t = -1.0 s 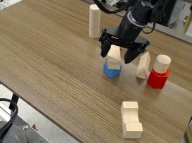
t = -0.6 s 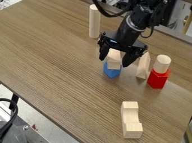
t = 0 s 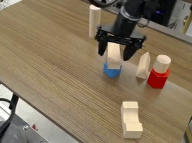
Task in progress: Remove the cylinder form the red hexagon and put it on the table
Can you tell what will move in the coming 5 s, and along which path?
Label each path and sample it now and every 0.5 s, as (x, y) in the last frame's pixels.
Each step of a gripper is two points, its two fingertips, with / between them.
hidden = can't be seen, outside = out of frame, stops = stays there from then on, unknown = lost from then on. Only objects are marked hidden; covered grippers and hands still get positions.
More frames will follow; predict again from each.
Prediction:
short wooden cylinder: (162, 64) (162, 64) (162, 64) (162, 64) (162, 64) (162, 64) (162, 64) (162, 64) (161, 64) (154, 61) (144, 57)
black robot gripper: (101, 55)/(125, 60) (98, 51)/(124, 53) (99, 47)/(126, 48) (104, 47)/(131, 48) (117, 47)/(145, 50) (132, 48)/(160, 54) (146, 51)/(172, 59) (148, 55)/(173, 62) (151, 59)/(171, 64) (146, 58)/(163, 62) (136, 54)/(153, 57)

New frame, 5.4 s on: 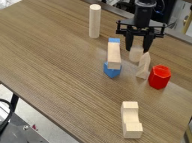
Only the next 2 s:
short wooden cylinder: (136, 53) (138, 45) (140, 46) stops
black robot gripper: (128, 51)/(145, 53) (130, 43)/(146, 44) (133, 44)/(148, 45) (133, 42)/(152, 43) (130, 31)/(153, 33)

